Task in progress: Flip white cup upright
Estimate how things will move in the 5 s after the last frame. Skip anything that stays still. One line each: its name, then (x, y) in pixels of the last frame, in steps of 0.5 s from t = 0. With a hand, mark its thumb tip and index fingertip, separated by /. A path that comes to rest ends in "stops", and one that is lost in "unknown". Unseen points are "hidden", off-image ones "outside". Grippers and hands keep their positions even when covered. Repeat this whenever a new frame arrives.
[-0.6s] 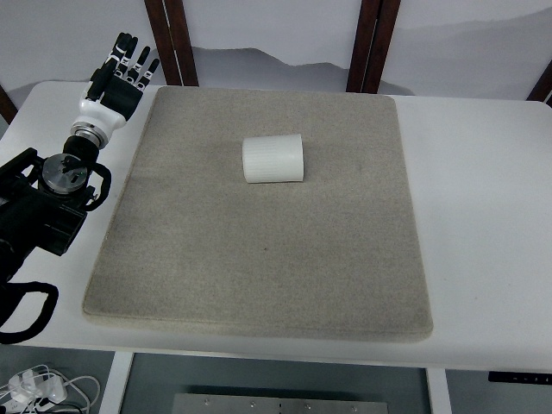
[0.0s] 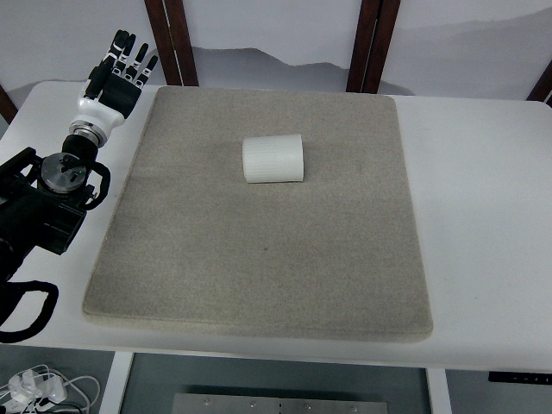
white cup: (273, 159) (273, 159) (273, 159) (273, 159) (273, 159) (273, 159) (272, 160) (272, 162) (274, 157) (285, 138) (284, 106)
black and white robot hand: (111, 58)/(121, 31) (134, 51)/(146, 16) (156, 44)/(171, 1) (240, 106)/(249, 49) (250, 135)/(269, 81) (259, 164)/(289, 113) (266, 177)/(298, 131) (272, 181)/(300, 140) (275, 177)/(302, 136) (288, 157)/(307, 111) (287, 120)/(289, 72)

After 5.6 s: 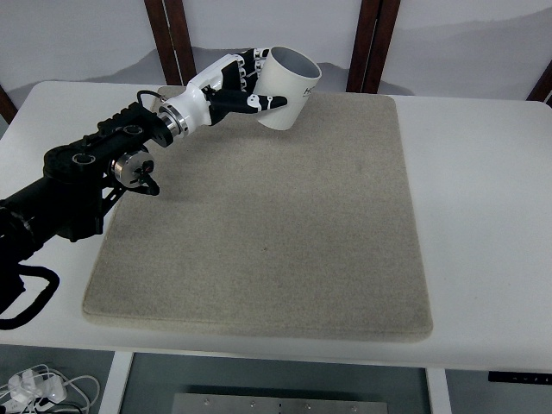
white cup: (287, 88) (279, 100) (275, 112) (271, 123) (269, 129) (268, 128) (263, 134) (257, 144) (252, 154) stops
black and white robot hand: (285, 101)/(277, 52) (279, 112)/(266, 67) (275, 124)/(263, 79) (271, 135)/(259, 91) (269, 141)/(258, 96) (267, 140)/(261, 91) (257, 117)/(248, 67) (241, 81)/(226, 33) (225, 45)/(202, 0) (177, 46)/(163, 6) (144, 46)/(145, 10)

